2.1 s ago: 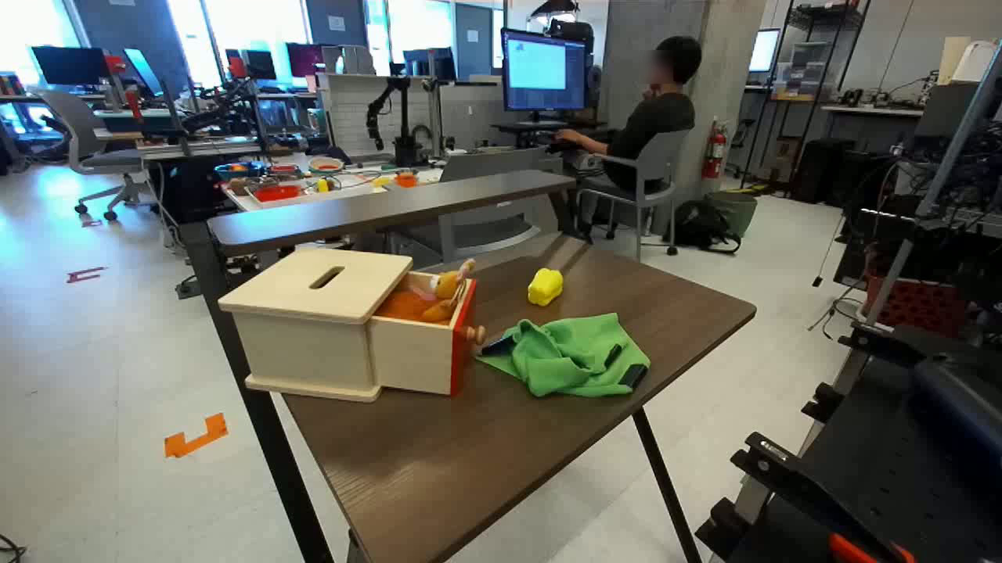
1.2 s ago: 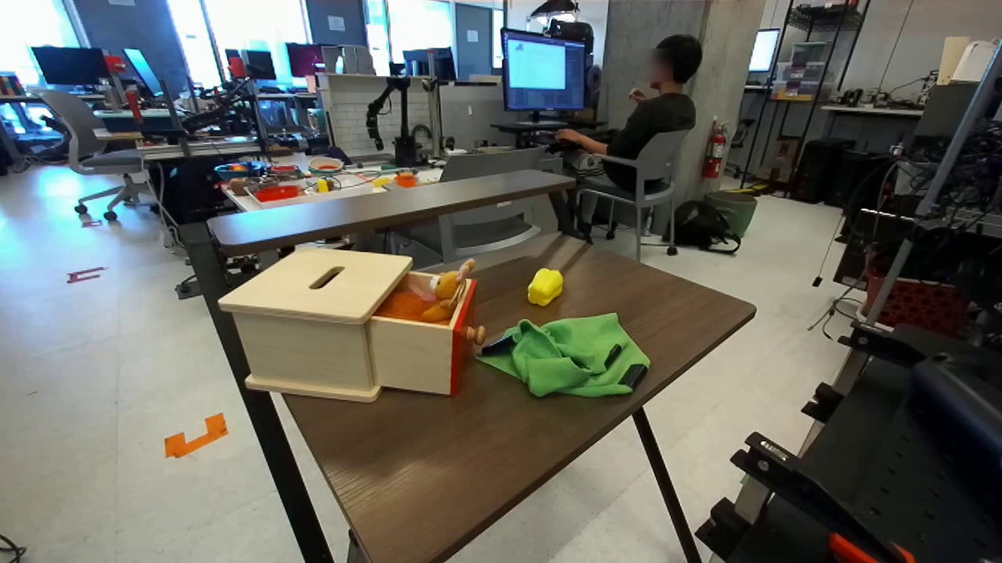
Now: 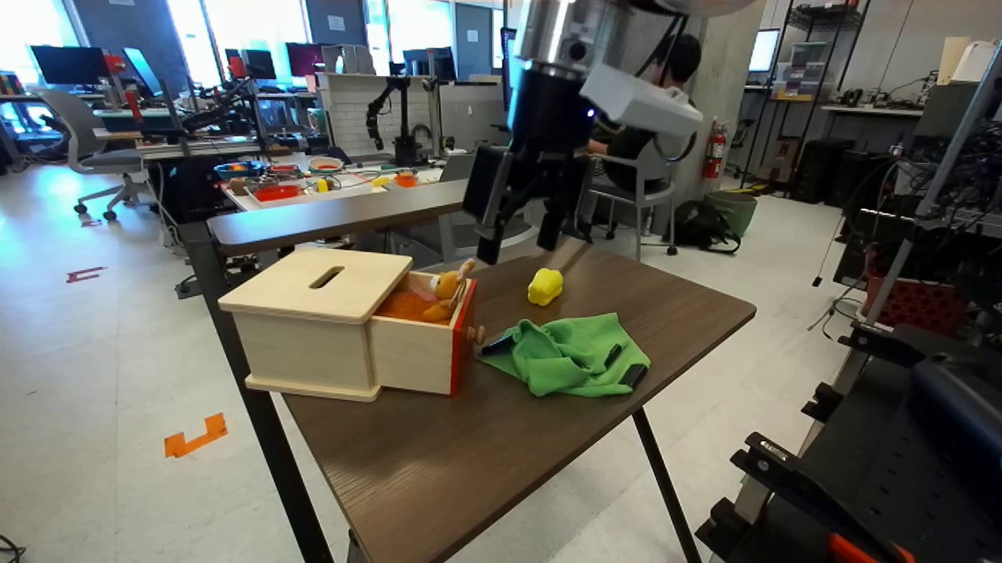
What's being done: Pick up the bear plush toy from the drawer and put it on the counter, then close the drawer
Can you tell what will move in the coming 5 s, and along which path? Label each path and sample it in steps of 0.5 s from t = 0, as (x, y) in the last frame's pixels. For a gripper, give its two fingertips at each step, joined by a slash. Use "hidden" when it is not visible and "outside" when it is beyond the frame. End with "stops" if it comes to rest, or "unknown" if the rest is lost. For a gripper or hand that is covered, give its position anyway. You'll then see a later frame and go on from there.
brown bear plush toy: (434, 294) (434, 294) (434, 291) (441, 250) (505, 217) (594, 232) (647, 274) (659, 290) (664, 290) (675, 291) (675, 291)
gripper: (542, 249)/(487, 261) (474, 273)/(425, 281) (442, 274)/(427, 276) (443, 239)/(439, 239) (506, 170)/(502, 169) (604, 222)/(601, 222) (657, 266)/(654, 267) (656, 274)/(643, 278) (625, 217)/(601, 227) (588, 234)/(581, 249) (580, 293)/(599, 312)

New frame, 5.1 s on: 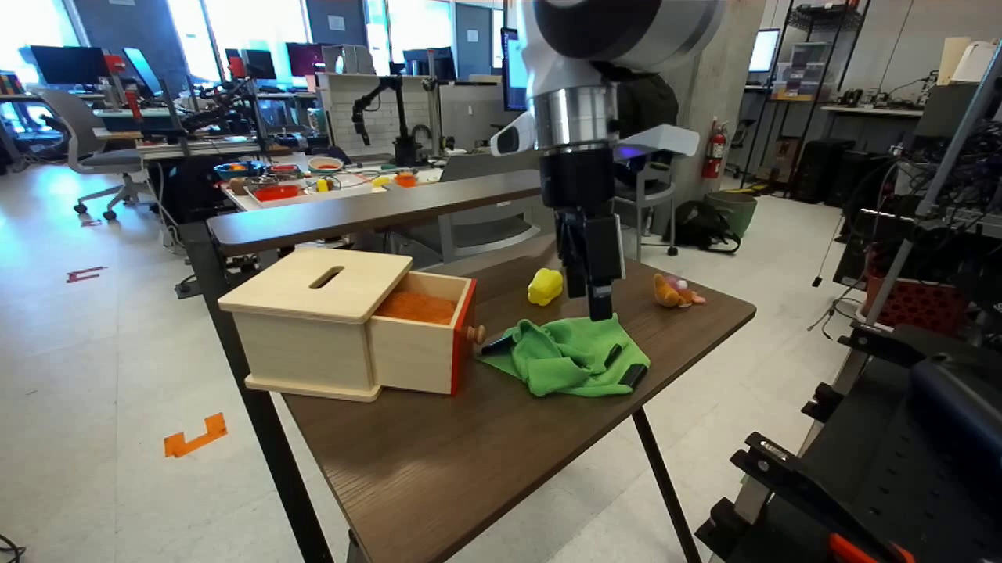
wooden drawer with red front: (410, 330) (410, 330) (410, 330) (410, 330) (410, 330) (410, 330) (401, 329) (376, 328) (352, 326) (342, 325) (337, 324)
gripper: (578, 298)/(599, 319) (535, 307)/(557, 336) (520, 295)/(527, 327) (515, 294)/(513, 328) (510, 301)/(502, 335) (505, 309)/(492, 343) (482, 312)/(464, 348) (457, 306)/(433, 342) (437, 304)/(408, 339) (419, 294)/(386, 328) (427, 282)/(394, 314)

